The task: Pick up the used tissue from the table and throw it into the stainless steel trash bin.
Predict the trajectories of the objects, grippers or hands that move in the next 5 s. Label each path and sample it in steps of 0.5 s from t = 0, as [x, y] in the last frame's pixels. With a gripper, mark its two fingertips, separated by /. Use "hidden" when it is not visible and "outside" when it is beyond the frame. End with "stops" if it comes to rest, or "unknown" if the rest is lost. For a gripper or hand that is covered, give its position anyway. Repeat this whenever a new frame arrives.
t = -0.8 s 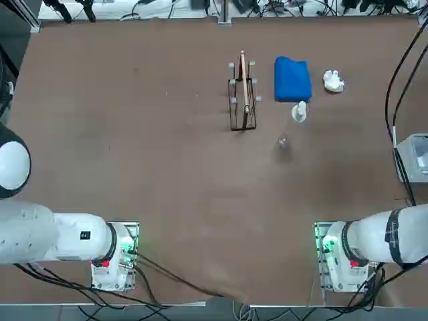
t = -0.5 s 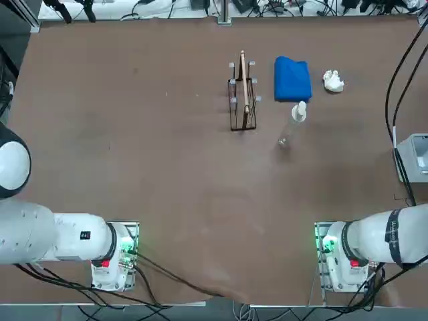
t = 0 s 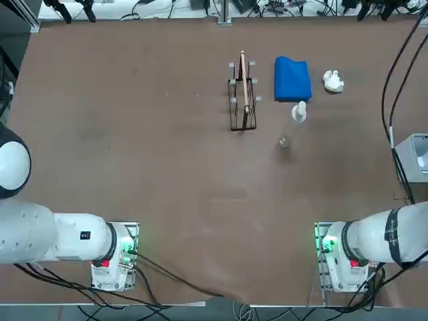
crumpled white tissue: [333, 81] [333, 81] [334, 82] [335, 83] [335, 84] [340, 84] [368, 82] hidden hidden hidden hidden
right gripper: [360, 19]/[384, 19] [342, 45]/[363, 43] [336, 64]/[354, 61] [330, 83]/[346, 79] [328, 89]/[342, 84] [332, 88]/[344, 83] [360, 86]/[371, 80] outside outside outside outside

